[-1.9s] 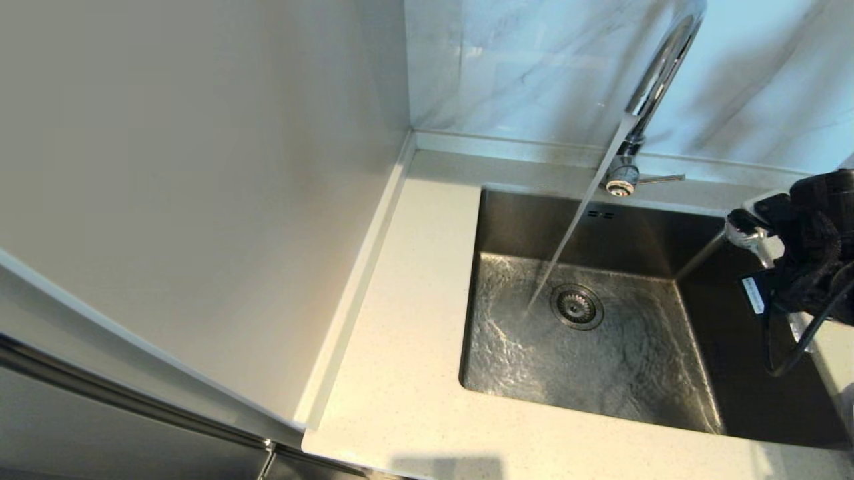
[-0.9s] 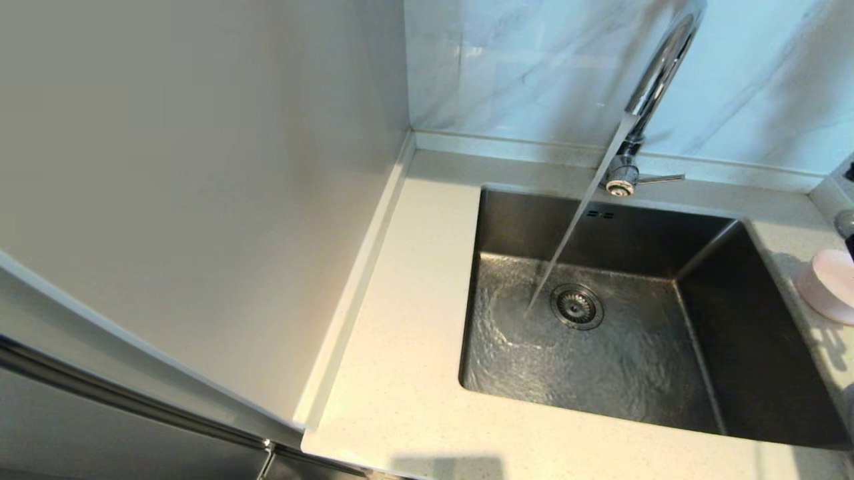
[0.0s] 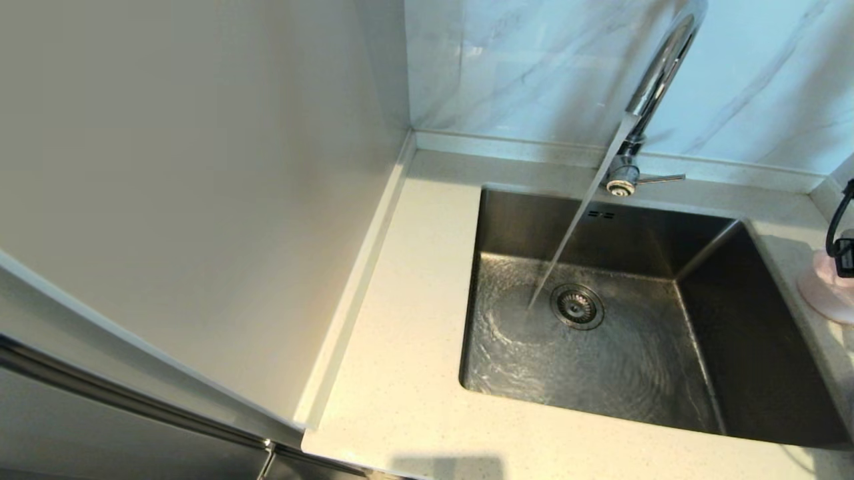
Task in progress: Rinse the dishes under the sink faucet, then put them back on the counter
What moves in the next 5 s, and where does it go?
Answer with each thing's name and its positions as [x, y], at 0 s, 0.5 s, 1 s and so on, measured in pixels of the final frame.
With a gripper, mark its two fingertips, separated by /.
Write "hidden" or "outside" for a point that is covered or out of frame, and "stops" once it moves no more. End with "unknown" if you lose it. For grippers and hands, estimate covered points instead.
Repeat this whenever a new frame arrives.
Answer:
robot's right gripper: outside outside outside [836, 281]/outside [833, 268]/outside [828, 232]/outside outside outside outside [819, 394]/outside [804, 377]/outside

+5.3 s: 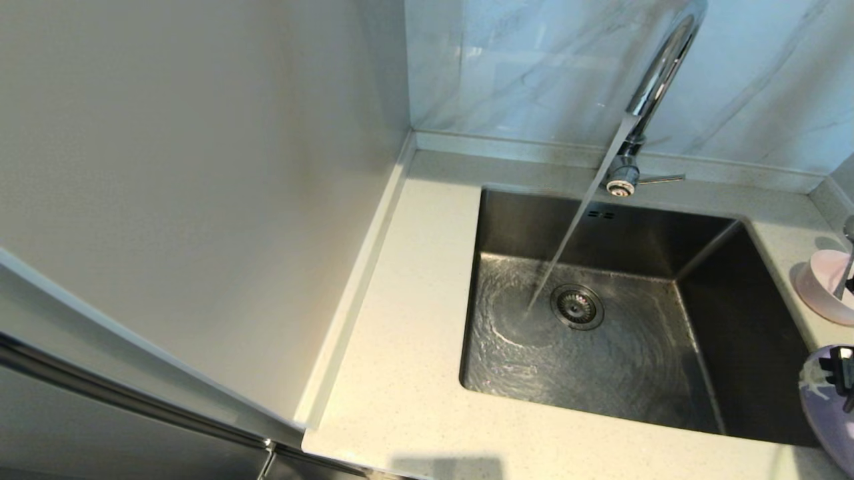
purple plate: [841, 407] [842, 405] [842, 405] [842, 405] [843, 405] [844, 405] [851, 411] hidden [801, 371] [709, 314] [603, 249]
robot's right gripper: [810, 378]/outside [836, 334]/outside [801, 330]/outside [786, 362]/outside [782, 392]/outside [802, 410]/outside [844, 438]/[846, 439] outside [816, 387]/[817, 386] [686, 281]/[687, 281] [586, 247]/[587, 246]

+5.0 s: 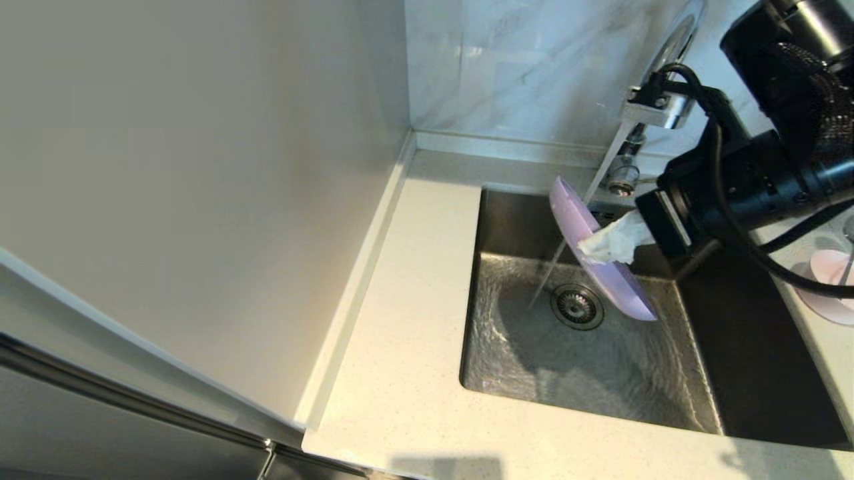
purple plate: [603, 249] [599, 237] [660, 231] [693, 224] [720, 214] [708, 178] [685, 166] [660, 174] [636, 183] [628, 194] [628, 190]
robot's right gripper: [586, 247]/[587, 246] [566, 227]/[567, 226] [625, 204]/[627, 204] [677, 196]/[679, 196] [728, 145]/[729, 146] [752, 103]/[752, 105] [720, 76]/[719, 78] [686, 105]/[686, 107] [673, 119]/[672, 120] [666, 131]/[666, 133] [667, 128]/[667, 130]

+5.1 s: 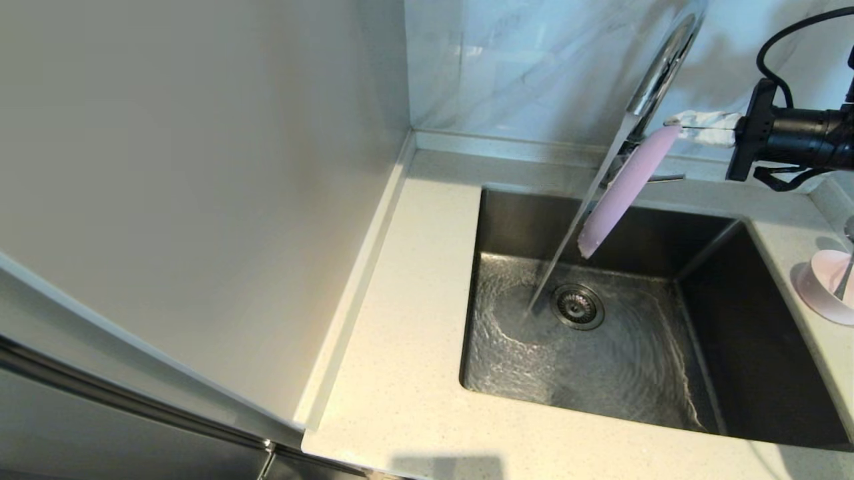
purple plate: [628, 189] [626, 183] [623, 177] [622, 180] [620, 186] [625, 188] [653, 185] [764, 144] [751, 185] [726, 258] [810, 209]
robot's right gripper: [667, 127]/[667, 128] [666, 124]/[666, 125] [664, 116]/[663, 117] [662, 118]/[661, 120] [658, 123]/[657, 124] [664, 126]/[664, 127] [697, 122]/[696, 124] [825, 78]/[824, 80] [785, 115]/[784, 117] [727, 217]/[728, 219] [791, 151]/[792, 152]

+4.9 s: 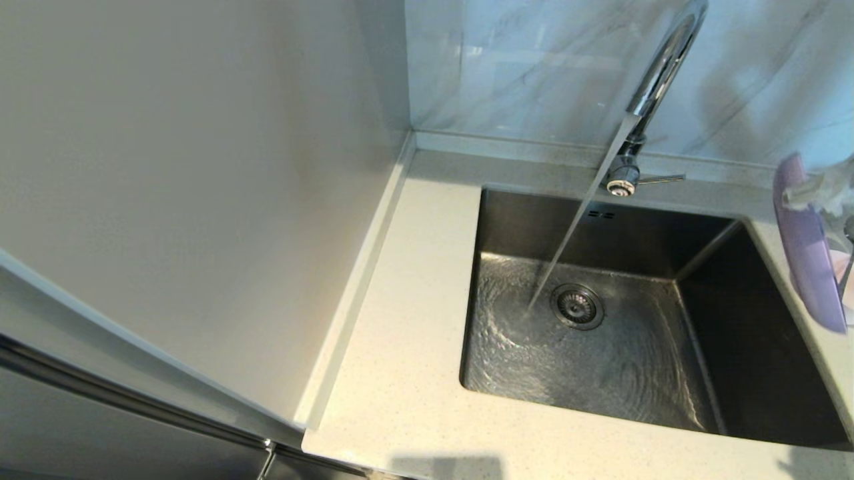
purple plate: [809, 244] [811, 163] [804, 254] [822, 256] [839, 203] [827, 304] [849, 87] [819, 283] [839, 260] hidden hidden
robot's right gripper: [786, 201]/[787, 202] [796, 188]/[797, 188] [811, 186]/[812, 187] [807, 285]/[808, 284] [839, 132]/[841, 132] outside [835, 81]/[837, 81] [783, 296]/[784, 295] [830, 297]/[832, 297] outside outside

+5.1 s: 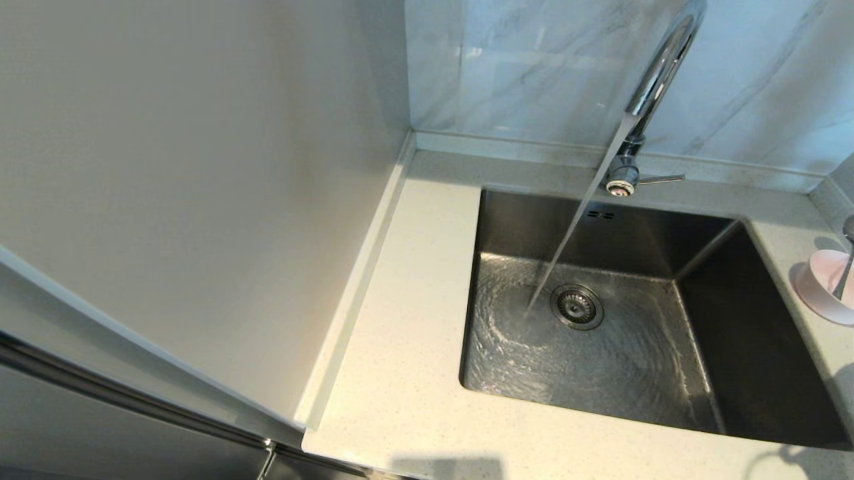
robot's right gripper: outside outside outside outside outside outside outside outside outside [763, 242]/[793, 224] [712, 217]/[713, 216]

